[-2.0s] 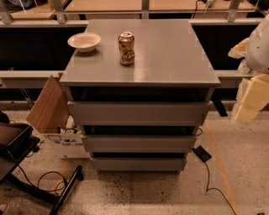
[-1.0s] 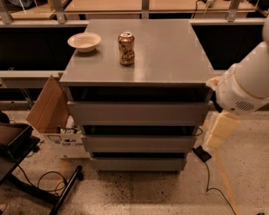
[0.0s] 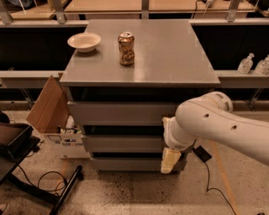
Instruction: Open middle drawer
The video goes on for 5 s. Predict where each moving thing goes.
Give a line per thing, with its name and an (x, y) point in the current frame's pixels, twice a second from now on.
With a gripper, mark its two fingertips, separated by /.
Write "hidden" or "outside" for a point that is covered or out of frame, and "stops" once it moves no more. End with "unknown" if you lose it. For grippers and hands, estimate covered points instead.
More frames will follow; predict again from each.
robot gripper: (163, 119)/(165, 172) (159, 126)/(160, 176) (155, 132)/(155, 180) (150, 140)/(150, 185) (147, 140)/(148, 182) (146, 138)/(148, 178) (148, 134)/(150, 173) (146, 131)/(146, 168) (146, 132)/(146, 167) (146, 141)/(146, 159) (146, 146)/(146, 154)

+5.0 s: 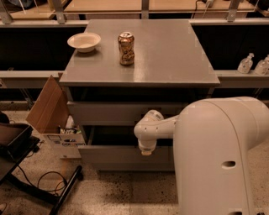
gray middle drawer: (139, 146) (139, 148) (139, 149) (139, 153) (139, 155) (139, 158) (139, 164) (138, 169) (138, 172) (138, 174) (138, 175)
robot gripper: (146, 146)/(146, 154) (147, 150)/(147, 159) (148, 151)/(148, 160) (151, 160)/(150, 169) (152, 162)/(152, 170) (152, 168)/(152, 177) (155, 183)/(154, 191) (156, 197)/(155, 206) outside outside outside

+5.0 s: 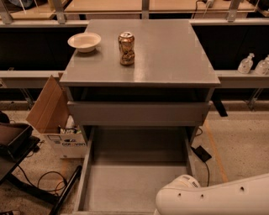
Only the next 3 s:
robot gripper: outside (182, 199)/(182, 205) (190, 181)/(190, 187) (202, 154)/(202, 160) (214, 127)/(214, 133) (238, 127)/(240, 133) (264, 123)/(265, 129)

